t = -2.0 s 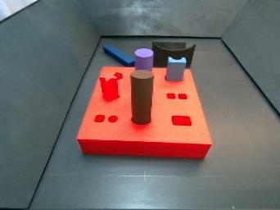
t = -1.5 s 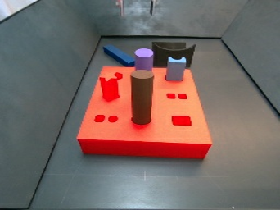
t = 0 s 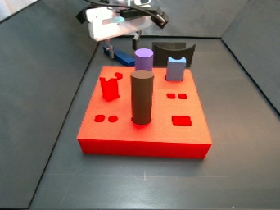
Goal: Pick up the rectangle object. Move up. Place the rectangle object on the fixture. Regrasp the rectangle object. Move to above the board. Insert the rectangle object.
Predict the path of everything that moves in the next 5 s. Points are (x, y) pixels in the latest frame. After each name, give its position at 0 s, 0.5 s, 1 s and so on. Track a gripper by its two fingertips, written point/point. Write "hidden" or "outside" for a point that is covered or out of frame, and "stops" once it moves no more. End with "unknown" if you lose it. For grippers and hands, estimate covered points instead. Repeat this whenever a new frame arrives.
dark blue rectangular block: (119, 56) (119, 56) (119, 56) (120, 56) (120, 51) (120, 42) (120, 26) (118, 7) (124, 4) (140, 10) (156, 14)
gripper: (134, 51)/(114, 58) (129, 55)/(109, 61) (123, 56)/(114, 59) (124, 56)/(115, 59) (125, 55)/(116, 58) (125, 43)/(115, 45) (125, 28)/(114, 31) (123, 8)/(112, 11) (130, 6)/(118, 8) (147, 12)/(134, 14) (162, 16)/(149, 17)

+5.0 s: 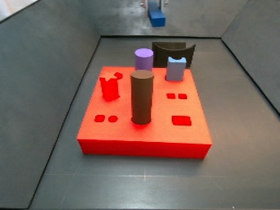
dark blue rectangular block: (156, 14) (172, 5) (180, 1) (177, 4) (177, 20) (176, 31) (176, 38) (175, 45) stops
gripper: (162, 16)/(149, 17) (176, 7)/(163, 9) (186, 6)/(172, 7) (186, 6)/(172, 6) (183, 23)/(170, 23) (181, 47)/(169, 47) (181, 51)/(169, 50) (191, 40)/(164, 40) (196, 18)/(167, 18) (206, 0)/outside outside

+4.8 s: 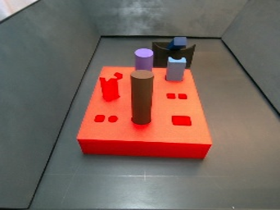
dark blue rectangular block: (175, 45) (175, 45) (175, 45) (175, 45) (175, 45) (175, 45) (175, 45) (175, 45) (175, 45) (178, 34) (184, 13)
gripper: outside outside outside outside outside outside outside (195, 18)/(165, 17) (191, 38)/(164, 38) (184, 42)/(171, 42) (193, 12)/(179, 13)

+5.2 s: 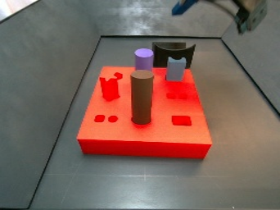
dark blue rectangular block: (187, 3) (177, 1) (156, 0) (145, 2) (145, 3) (156, 8) (175, 16) (190, 26) (197, 40) (200, 56) (202, 72)
gripper: (196, 2)/(182, 3) outside outside outside outside outside outside outside (226, 12)/(196, 10) (231, 36)/(204, 34) (223, 59)/(198, 57)

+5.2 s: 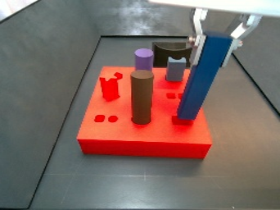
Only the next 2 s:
dark blue rectangular block: (203, 78) (202, 80) (200, 84) (192, 89) (187, 99)
gripper: (219, 66)/(195, 64) (220, 69)/(196, 67) (216, 71)/(192, 69) (207, 79)/(183, 77) (201, 89)/(178, 88)

